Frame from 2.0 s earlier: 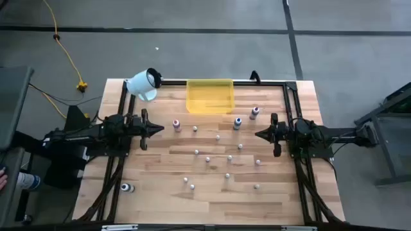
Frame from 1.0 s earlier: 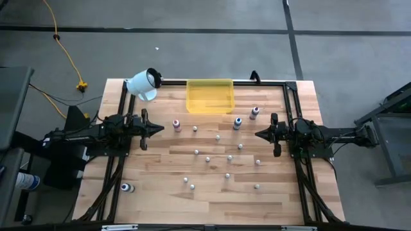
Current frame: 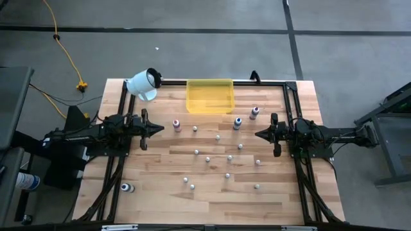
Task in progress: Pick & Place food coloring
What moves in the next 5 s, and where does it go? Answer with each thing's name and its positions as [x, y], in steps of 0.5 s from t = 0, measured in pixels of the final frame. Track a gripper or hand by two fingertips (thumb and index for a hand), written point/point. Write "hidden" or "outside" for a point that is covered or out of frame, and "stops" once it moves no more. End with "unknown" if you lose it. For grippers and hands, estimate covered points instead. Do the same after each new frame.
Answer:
robot's left gripper: [164, 128]/[164, 128] [164, 128]/[164, 128] [164, 128]/[164, 128] [164, 128]/[164, 128] [164, 128]/[164, 128] [153, 114]/[153, 114] [142, 107]/[142, 115] [139, 121]/[136, 131] [129, 140]/[124, 147] [130, 157]/[122, 161] [128, 187]/[120, 188]

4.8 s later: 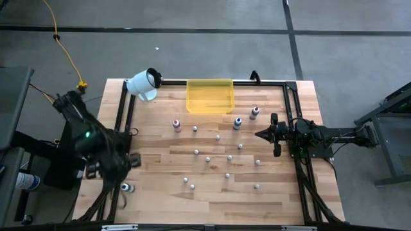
robot's left gripper: [127, 175]/[118, 177] [132, 192]/[123, 194] [125, 192]/[117, 195] [126, 185]/[119, 190] [127, 185]/[121, 190] [128, 185]/[122, 191] [127, 183]/[122, 190] [126, 183]/[122, 190] [127, 183]/[121, 193] stops

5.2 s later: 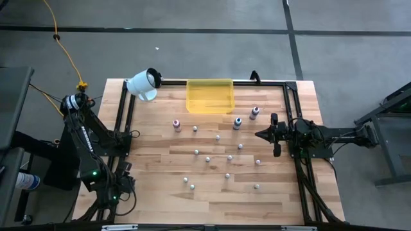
dark food coloring bottle: hidden hidden [130, 195] [159, 181] [184, 151] [198, 119] [196, 98] hidden hidden hidden hidden
hand on the right: outside outside outside outside outside outside outside [194, 224]/[189, 211] [197, 211]/[192, 199] [196, 206]/[192, 194] [194, 206]/[189, 193]
robot's left gripper: [128, 183]/[123, 193] [127, 186]/[125, 191] [131, 189]/[130, 195] [157, 175]/[157, 180] [182, 142]/[183, 147] [194, 111]/[195, 116] [192, 86]/[194, 91] [190, 81]/[192, 84] [193, 83]/[195, 86] stops

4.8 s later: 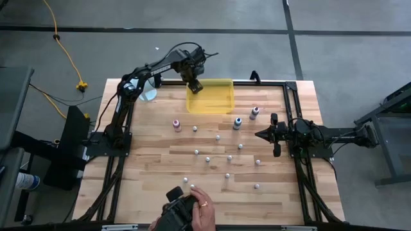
hand on the left: [152, 227]/[160, 218] [147, 228]/[153, 222] [143, 230]/[148, 225] outside outside outside outside outside outside outside outside
hand on the right: [195, 203]/[191, 191] [191, 209]/[188, 195] [188, 216]/[185, 203] [188, 230]/[186, 223] outside outside outside outside outside outside outside
robot's left gripper: [191, 82]/[194, 87] [191, 79]/[195, 86] [188, 72]/[192, 79] [189, 84]/[194, 91] [172, 104]/[177, 112] [172, 115]/[177, 123] [173, 118]/[178, 125] [175, 119]/[178, 126] [176, 122]/[178, 126] [176, 118]/[178, 121] [179, 110]/[180, 113]

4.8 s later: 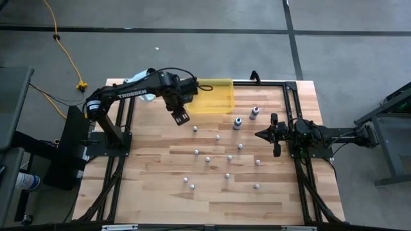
hand on the left: outside outside outside outside outside [169, 228]/[174, 220] [169, 227]/[172, 217] [167, 227]/[170, 216] [165, 228]/[166, 218] outside outside
hand on the right: outside outside [214, 230]/[211, 223] [212, 227]/[210, 218] [210, 221]/[207, 209] [207, 216]/[205, 202] [207, 215]/[205, 201] [204, 217]/[202, 203] [200, 223]/[198, 208] outside outside
robot's left gripper: [178, 111]/[179, 115] [189, 105]/[190, 109] [198, 96]/[199, 99] [192, 88]/[194, 91] [193, 88]/[195, 91] [193, 88]/[196, 91] [193, 88]/[196, 92] [191, 87]/[195, 93] [189, 82]/[193, 89] [194, 96]/[197, 103] [193, 117]/[194, 125]

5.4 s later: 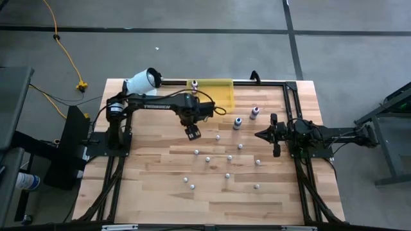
robot's left gripper: [188, 122]/[191, 130] [192, 124]/[196, 131] [195, 125]/[198, 132] [195, 125]/[197, 129] [195, 126]/[196, 128] [196, 124]/[197, 125] [200, 108]/[201, 110] [196, 100]/[197, 101] [193, 102]/[195, 103] [194, 104]/[197, 106] [193, 102]/[198, 105]

